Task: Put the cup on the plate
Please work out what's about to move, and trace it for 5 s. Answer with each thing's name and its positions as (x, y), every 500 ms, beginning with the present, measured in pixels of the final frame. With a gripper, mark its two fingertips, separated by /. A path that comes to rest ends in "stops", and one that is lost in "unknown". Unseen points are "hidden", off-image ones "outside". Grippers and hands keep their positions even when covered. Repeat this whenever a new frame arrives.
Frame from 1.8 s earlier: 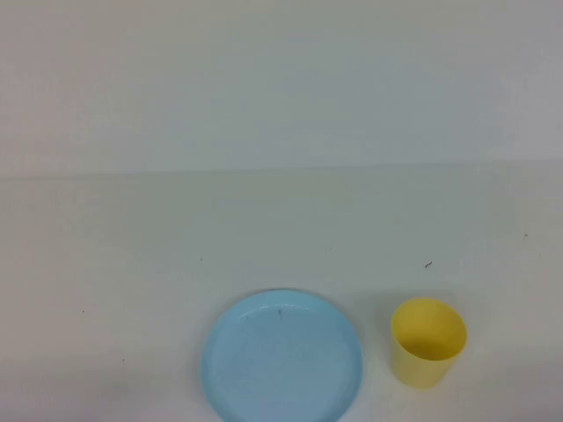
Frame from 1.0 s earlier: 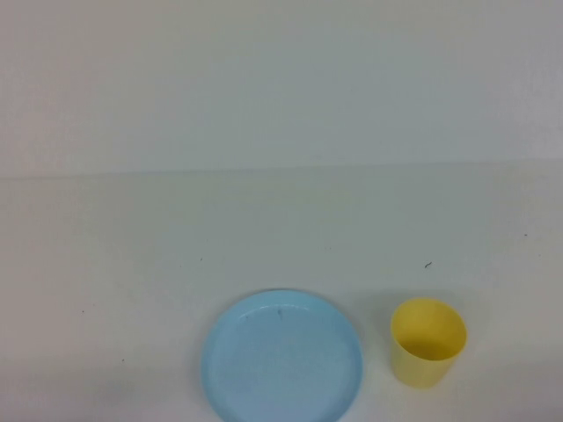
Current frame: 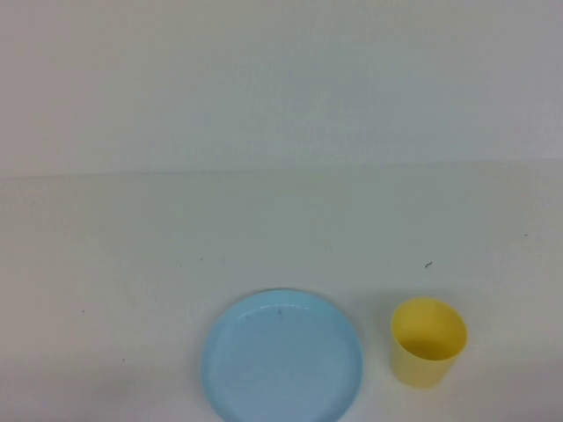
robot's left gripper: outside outside outside outside outside outside outside outside outside (117, 324)/(135, 333) (190, 287)/(211, 296)

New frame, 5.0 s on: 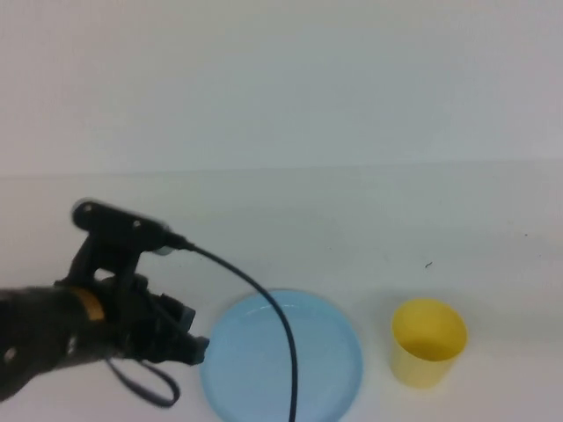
light blue plate: (281, 360) (281, 360) (281, 360) (281, 360) (281, 360) (281, 360) (280, 362) (286, 364) (317, 349) (319, 355) (319, 355)
yellow cup: (428, 342) (428, 342) (428, 342) (428, 342) (428, 342) (428, 342) (428, 342) (430, 342) (440, 341) stops
robot's left gripper: (190, 287)/(211, 296) (211, 270)/(231, 279) (211, 285)/(226, 294) (213, 294)/(240, 305) (219, 322)/(245, 332) (236, 314)/(261, 323) (236, 317)/(251, 324) (247, 328)/(247, 328) (284, 301)/(285, 301) (262, 291)/(286, 302) (184, 158)/(184, 158)
robot's right gripper: outside outside (478, 311)/(478, 311) (482, 288)/(513, 269) (483, 285)/(515, 265) (478, 284)/(510, 265) (473, 289)/(505, 270) (468, 285)/(500, 266) (467, 288)/(498, 268) (448, 325)/(481, 303) (456, 334)/(469, 323)

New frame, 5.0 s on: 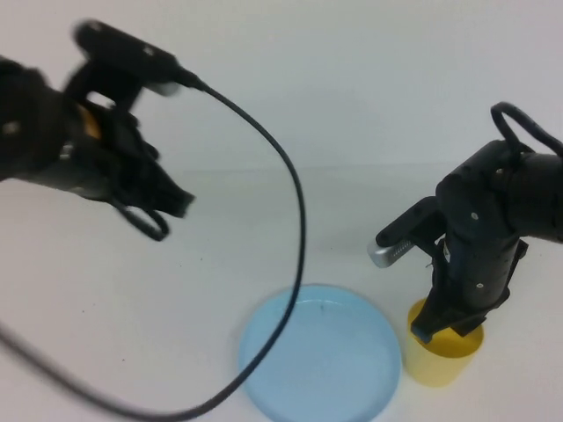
yellow cup: (443, 340) (410, 308) (325, 336) stops
robot's left gripper: (184, 158)/(184, 158) (20, 216)/(20, 216) outside outside (3, 243)/(3, 243) outside outside outside outside outside outside
robot's right gripper: (456, 334)/(469, 323) (434, 296)/(436, 294) (331, 321)/(333, 320) (341, 325)/(344, 323) (316, 269)/(349, 246) (457, 169)/(457, 168) outside outside outside outside outside

